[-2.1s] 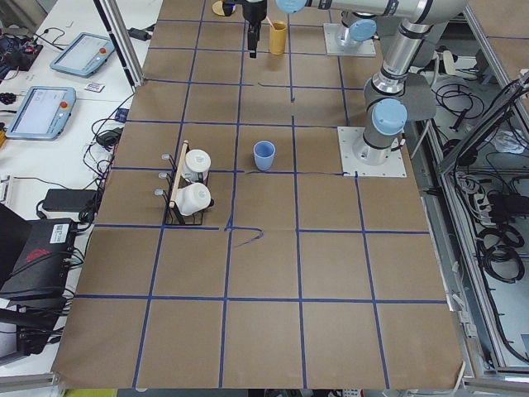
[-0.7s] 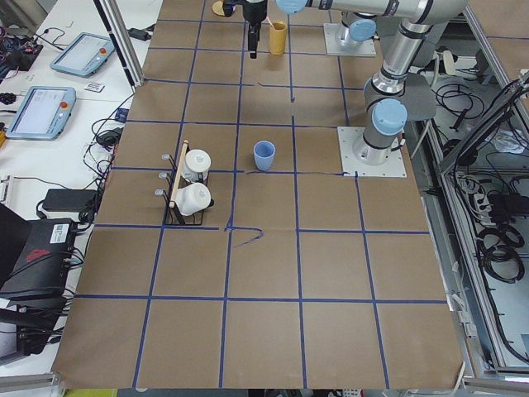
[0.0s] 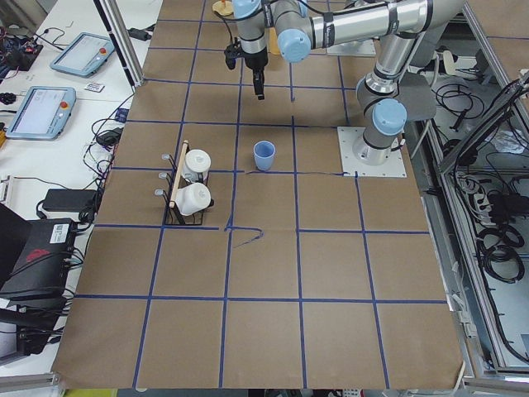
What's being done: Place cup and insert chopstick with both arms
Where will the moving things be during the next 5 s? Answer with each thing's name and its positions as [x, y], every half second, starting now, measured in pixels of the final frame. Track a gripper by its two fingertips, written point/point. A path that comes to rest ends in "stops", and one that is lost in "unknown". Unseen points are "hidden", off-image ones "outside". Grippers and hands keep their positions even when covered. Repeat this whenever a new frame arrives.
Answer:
light blue cup: [264, 156] [264, 156] [265, 156] [266, 156] [260, 141] [249, 115] [236, 89] [228, 72] [226, 72] stops
pink chopstick: hidden [275, 33] [275, 33] [275, 32] hidden hidden hidden hidden hidden hidden [235, 11]
right gripper: [261, 99]/[259, 93] [265, 133]/[263, 126] [267, 148]/[266, 142] [269, 147]/[268, 143] [263, 132]/[262, 129] [251, 105]/[250, 102] [237, 78]/[236, 75] [229, 62]/[228, 59] [227, 63]/[226, 59] [227, 59]/[226, 54] [227, 56]/[226, 50]

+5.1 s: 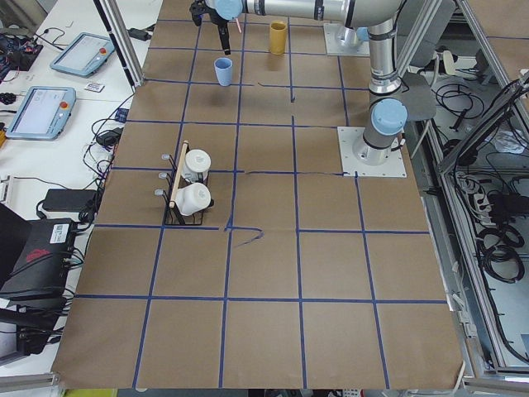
pink chopstick: [235, 11] [230, 28] [226, 46] [224, 53] [224, 56] [223, 59] [224, 60] [222, 59] [217, 57] stops
right gripper: [227, 55]/[226, 49] [237, 55]/[235, 49] [246, 56]/[245, 50] stops

